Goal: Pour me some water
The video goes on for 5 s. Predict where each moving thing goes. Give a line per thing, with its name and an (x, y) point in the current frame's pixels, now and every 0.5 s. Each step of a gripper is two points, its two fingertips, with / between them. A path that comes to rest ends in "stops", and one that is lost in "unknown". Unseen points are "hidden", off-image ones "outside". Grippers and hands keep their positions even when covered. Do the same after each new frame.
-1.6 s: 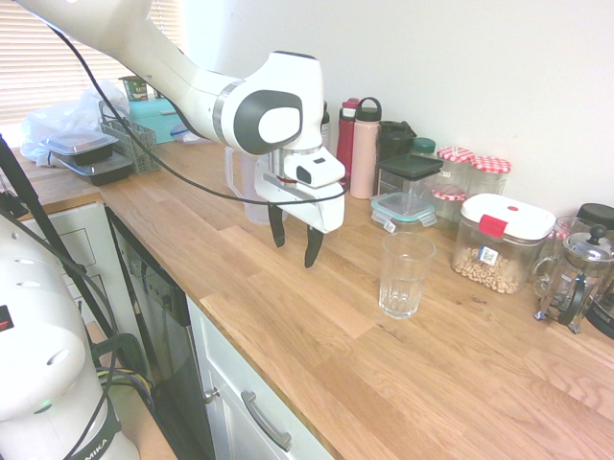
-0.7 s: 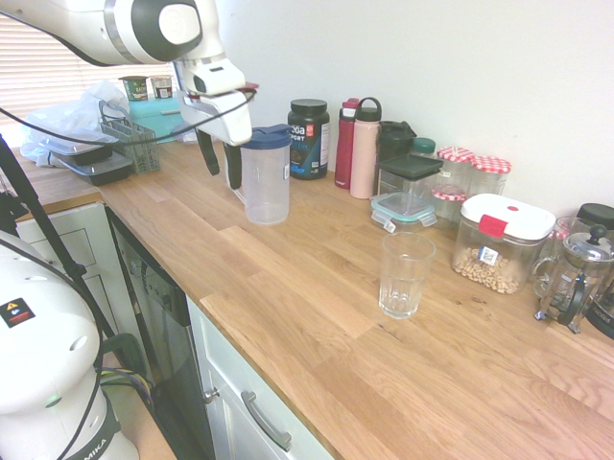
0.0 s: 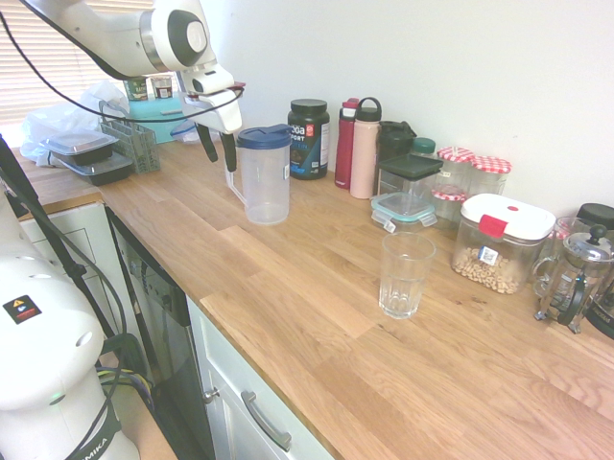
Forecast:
clear pitcher with blue lid: (263, 174) (263, 174) (263, 174) (265, 172) (266, 171) (281, 172) (311, 198) (363, 256) (448, 277) (455, 276) (462, 274)
gripper: (231, 164)/(214, 155) (249, 170)/(233, 160) (246, 173)/(233, 165) (242, 169)/(237, 166) (243, 165)/(242, 164) (251, 153)/(248, 152) (289, 184)/(285, 183) (351, 254)/(343, 252) (454, 259)/(446, 259) (481, 225)/(473, 226) (471, 212)/(464, 214)

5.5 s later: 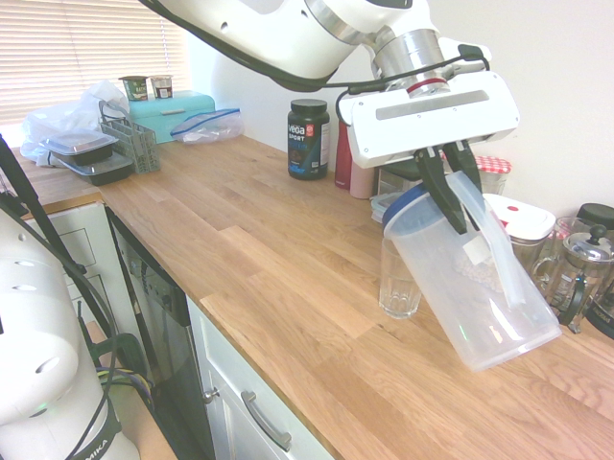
clear pitcher with blue lid: (470, 270) (463, 253) (475, 260) (496, 280) (461, 265) (376, 221) (290, 176) (264, 156) (273, 164) (271, 166) (271, 173)
gripper: (471, 214)/(464, 216) (461, 207)/(453, 208) (505, 240)/(496, 240) (506, 263)/(498, 261) (453, 266)/(446, 263) (331, 227)/(326, 224) (249, 167)/(245, 166) (243, 152)/(241, 151) (252, 157)/(249, 156) (251, 163)/(248, 162) (251, 172)/(248, 171)

